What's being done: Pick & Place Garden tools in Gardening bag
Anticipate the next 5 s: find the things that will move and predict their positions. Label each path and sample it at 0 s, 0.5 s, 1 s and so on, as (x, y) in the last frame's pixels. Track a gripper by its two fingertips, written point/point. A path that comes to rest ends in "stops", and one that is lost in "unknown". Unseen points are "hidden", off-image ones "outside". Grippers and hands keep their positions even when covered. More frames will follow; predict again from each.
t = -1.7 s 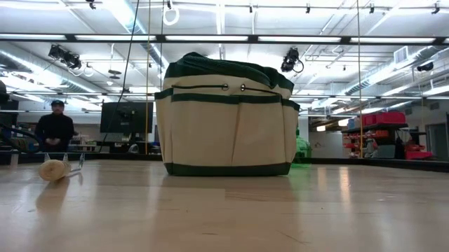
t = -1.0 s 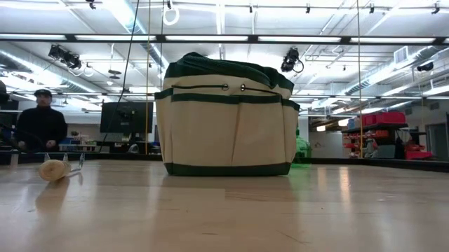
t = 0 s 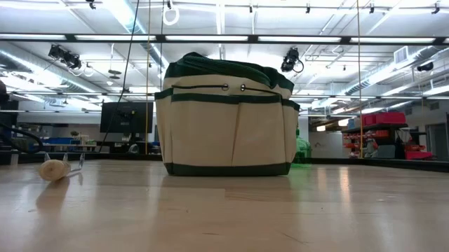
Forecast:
wooden-handled hand rake: hidden hidden (251, 8) (256, 2) (259, 0) (252, 10) (242, 33) (236, 50) (236, 50) (237, 51) (237, 62)
robot's right gripper: outside outside outside outside outside outside (229, 34)/(227, 39) (227, 44)/(224, 48) (227, 44)/(225, 48) (227, 45)/(225, 48) (231, 70)/(229, 72)

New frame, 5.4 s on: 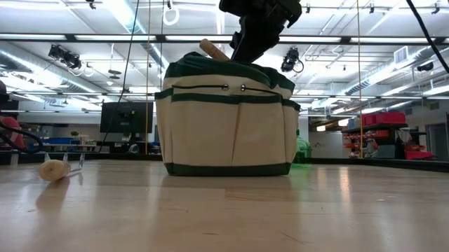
robot's right gripper: (229, 71)/(227, 74) (231, 70)/(227, 75) (232, 70)/(227, 76) (236, 34)/(233, 40) (247, 6)/(246, 10) (248, 9)/(248, 10) (251, 5)/(251, 5) (256, 3)/(255, 3) (260, 13)/(260, 14) stops

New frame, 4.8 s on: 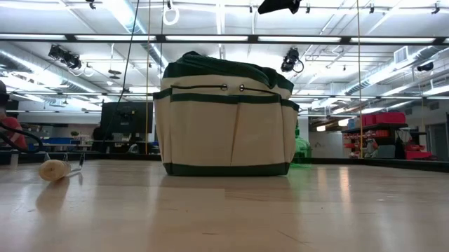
robot's left gripper: outside outside outside outside outside outside outside outside outside outside (125, 2)/outside
robot's right gripper: (258, 12)/(258, 12) (257, 6)/(257, 6) outside outside outside outside outside outside outside outside outside

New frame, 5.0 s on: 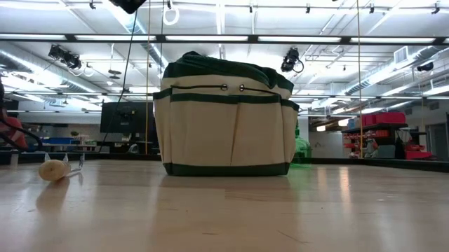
robot's left gripper: (123, 4)/outside (106, 28)/outside (113, 44)/(63, 30) (105, 61)/(50, 46) (103, 96)/(46, 86) (109, 101)/(50, 90) (98, 102)/(36, 91) (75, 135)/(8, 132) (82, 155)/(17, 159) (85, 152)/(12, 155) (91, 159)/(20, 164)

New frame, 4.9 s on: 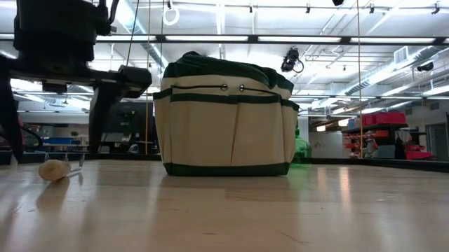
wooden-handled hand rake: (59, 168) (59, 168) (59, 168) (59, 168) (59, 168) (58, 168) (56, 169) (56, 169) (57, 170) (69, 150) (75, 135)
robot's left gripper: (90, 156)/(19, 161) (92, 167)/(23, 173) (81, 168)/(36, 172) (76, 168)/(34, 172) (75, 169)/(34, 173) (75, 170)/(34, 174) (71, 172)/(31, 175) (69, 172)/(40, 174) (66, 172)/(43, 174) (76, 154)/(56, 155) (80, 148)/(60, 149)

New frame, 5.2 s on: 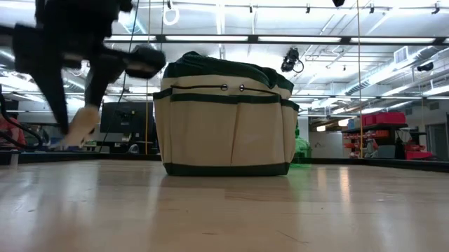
wooden-handled hand rake: (76, 130) (101, 107) (83, 172) (62, 206) stops
robot's left gripper: (87, 130)/(68, 130) (127, 46)/(110, 43) (123, 18)/(121, 17) outside outside outside (96, 30)/outside (102, 77)/outside (54, 95)/outside (64, 179)/outside (43, 206)/outside
robot's right gripper: outside outside outside outside outside outside outside outside outside (318, 3)/(318, 3) (318, 4)/(318, 4)

